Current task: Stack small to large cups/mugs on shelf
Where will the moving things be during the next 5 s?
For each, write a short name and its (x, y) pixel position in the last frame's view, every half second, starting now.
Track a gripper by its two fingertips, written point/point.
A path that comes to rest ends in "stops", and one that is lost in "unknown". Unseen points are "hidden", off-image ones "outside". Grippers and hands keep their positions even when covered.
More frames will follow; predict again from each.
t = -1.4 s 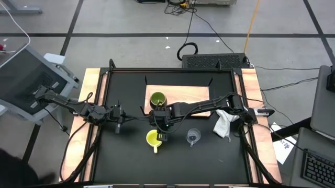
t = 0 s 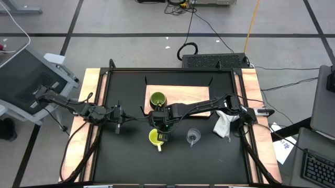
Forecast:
yellow cup: (157, 138) (159, 135) (162, 133) (165, 130) (168, 127) (174, 118) (178, 107) stops
right gripper: (159, 132)/(160, 129) (161, 130)/(161, 127) (163, 128)/(163, 125) (165, 126)/(165, 123) (168, 122)/(168, 119) (174, 113)/(174, 110) (180, 102)/(181, 100) (181, 99)/(183, 97) stops

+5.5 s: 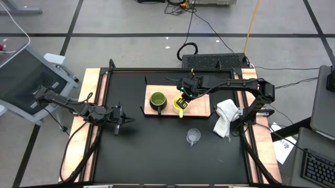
right gripper: (182, 100)/(184, 98) (182, 100)/(184, 98) (182, 101)/(183, 99) (181, 103)/(184, 98) (181, 104)/(185, 97) (183, 105)/(187, 95) (188, 107)/(190, 94) (192, 112)/(196, 97) (194, 119)/(196, 111) (197, 123)/(197, 119) (202, 122)/(201, 120)

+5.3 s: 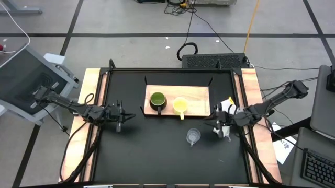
right gripper: (204, 123)/(202, 120) (203, 125)/(202, 121) (203, 125)/(202, 121) (203, 125)/(202, 121) (203, 127)/(202, 122) (204, 128)/(204, 125) (203, 131)/(202, 128) (194, 130)/(194, 125) (192, 130)/(192, 122) (193, 132)/(194, 124) (195, 134)/(195, 126)

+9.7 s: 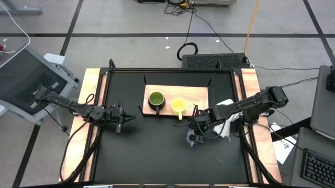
small clear cup: (193, 137) (194, 138) (195, 138) (195, 137) (194, 137) (193, 136) (193, 132) (193, 129) (194, 125) (194, 122) (194, 118)
right gripper: (196, 135)/(197, 130) (196, 135)/(197, 132) (197, 134)/(198, 132) (198, 134)/(198, 131) (197, 134)/(198, 131) (197, 132)/(198, 129) (197, 129)/(198, 126) (197, 125)/(198, 123) (197, 122)/(198, 119) (197, 118)/(198, 115) (197, 115)/(198, 112)

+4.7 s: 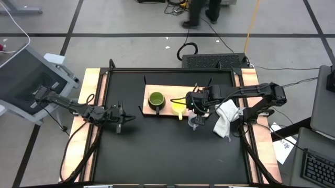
small clear cup: (194, 120) (194, 117) (195, 114) (195, 113) (196, 109) stops
right gripper: (197, 116)/(198, 114) (197, 114)/(198, 111) (197, 111)/(198, 108) (198, 109)/(198, 106) (198, 106)/(199, 103) (198, 104)/(199, 102) (198, 105)/(199, 102) (198, 105)/(199, 101) (198, 106)/(199, 100) (197, 106)/(199, 98) (198, 103)/(200, 95)

